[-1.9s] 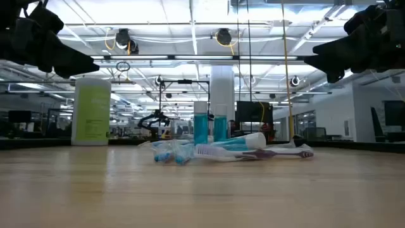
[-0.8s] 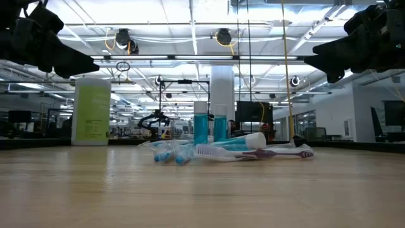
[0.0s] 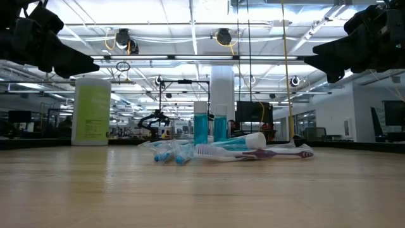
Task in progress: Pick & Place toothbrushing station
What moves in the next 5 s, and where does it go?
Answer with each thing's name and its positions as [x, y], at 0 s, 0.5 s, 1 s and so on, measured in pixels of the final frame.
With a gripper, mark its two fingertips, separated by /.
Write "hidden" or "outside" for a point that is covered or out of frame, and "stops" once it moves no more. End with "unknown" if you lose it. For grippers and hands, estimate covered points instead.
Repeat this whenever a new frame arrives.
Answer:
robot's right gripper: [314, 69]/[306, 76] [314, 69]/[306, 76] [314, 69]/[306, 76] [314, 69]/[306, 77] [314, 69]/[306, 76] [314, 69]/[306, 77] [314, 69]/[306, 76] [314, 68]/[306, 75] [312, 47]/[305, 60] [284, 74]/[282, 85] [230, 93]/[234, 99]

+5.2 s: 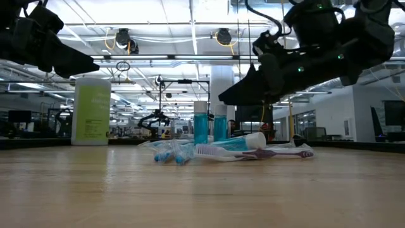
small blue mouthwash bottle: [220, 127] [220, 127] [220, 127] [220, 127] [220, 127] [220, 127] [220, 127] [221, 127] [221, 127] [219, 124] [217, 119]
robot's right gripper: [220, 101]/[225, 104] [219, 113]/[224, 115] [217, 109]/[222, 113] [218, 110]/[222, 113] [219, 112]/[222, 115] stops

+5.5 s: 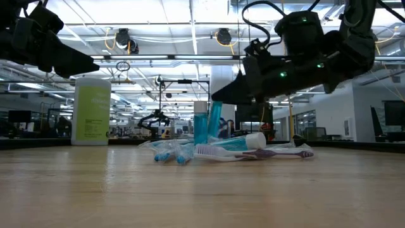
small blue mouthwash bottle: [215, 115] [193, 94] [197, 88] hidden hidden hidden hidden hidden hidden hidden hidden
robot's right gripper: [213, 99]/[215, 100] [187, 80]/[190, 82] [197, 76]/[200, 77] [197, 90]/[200, 92] [197, 107]/[200, 108] [200, 119]/[203, 120] [199, 120]/[204, 121] [200, 110]/[204, 111] [210, 92]/[214, 94] [258, 69]/[258, 75] [289, 60]/[283, 69]

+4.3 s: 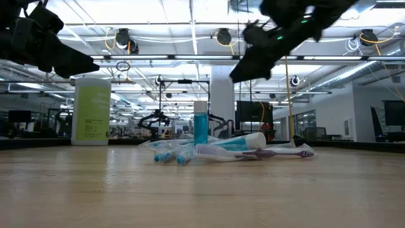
small blue mouthwash bottle: [237, 144] [237, 144] [237, 144] [237, 144] [236, 144] [233, 141] [223, 105] [210, 92] [199, 77] [196, 70] [197, 77]
wrapped blue toothbrush: [185, 154] [185, 154] [185, 154] [185, 154] [185, 154] [181, 154] [178, 154] stops
robot's left gripper: [100, 68]/[94, 62] [101, 66]/[94, 60] [101, 66]/[94, 59] [101, 66]/[94, 59] [101, 66]/[94, 59] [101, 66]/[94, 59] [101, 64]/[95, 54] [104, 58]/[104, 49] [133, 64]/[136, 71] [172, 53]/[174, 64] [172, 76]/[175, 86]
robot's right gripper: [232, 77]/[234, 81] [287, 63]/[282, 71] [268, 82]/[266, 89] [250, 119]/[253, 120] [250, 143]/[254, 142] [249, 143]/[251, 143] [239, 95]/[241, 96] [228, 95]/[230, 95] [214, 75]/[214, 78] [212, 65]/[211, 69] [213, 74]/[213, 78]

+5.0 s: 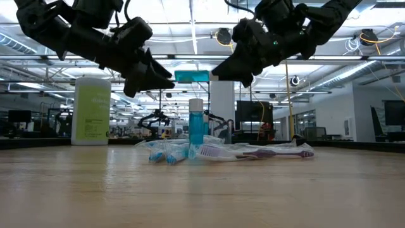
small blue mouthwash bottle: [197, 77] [197, 78] [198, 79] [198, 79] [196, 77] [189, 82] [181, 47] [181, 48] [181, 49] [181, 51] [182, 54]
robot's left gripper: [172, 76]/[175, 86] [179, 76]/[181, 87] [198, 73]/[200, 88] [198, 79]/[199, 83] [196, 78]/[198, 81] [190, 84]/[192, 83] [185, 52]/[185, 49] [186, 53]/[185, 50] [186, 54]/[186, 51] [186, 55]/[186, 52] [185, 81]/[188, 74]
robot's right gripper: [213, 74]/[213, 78] [214, 76]/[214, 79] [214, 77]/[214, 81] [214, 76]/[214, 80] [209, 65]/[210, 72] [219, 49]/[222, 55] [203, 51]/[206, 57] [187, 35]/[190, 43] [187, 36]/[189, 40] [187, 36]/[189, 40] [188, 33]/[189, 37]

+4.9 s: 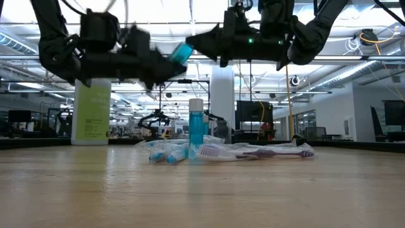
small blue mouthwash bottle: [182, 53] [184, 60] [202, 77] [204, 88] [200, 102] [204, 120] [206, 129] stops
robot's left gripper: [186, 77]/[188, 71] [183, 95]/[188, 85] [175, 110]/[182, 107] [173, 110]/[181, 108] [173, 112]/[181, 109] [173, 112]/[181, 109] [173, 112]/[181, 109] [173, 112]/[181, 109] [173, 112]/[181, 109] [173, 112]/[181, 109] [179, 108]/[181, 106]
robot's right gripper: [188, 38]/[189, 41] [189, 47]/[190, 50] [204, 73]/[206, 74] [203, 71]/[205, 72] [198, 94]/[200, 95] [198, 110]/[200, 111] [202, 114]/[204, 114] [202, 115]/[205, 116] [202, 115]/[205, 116] [205, 86]/[208, 88] [223, 59]/[224, 63]

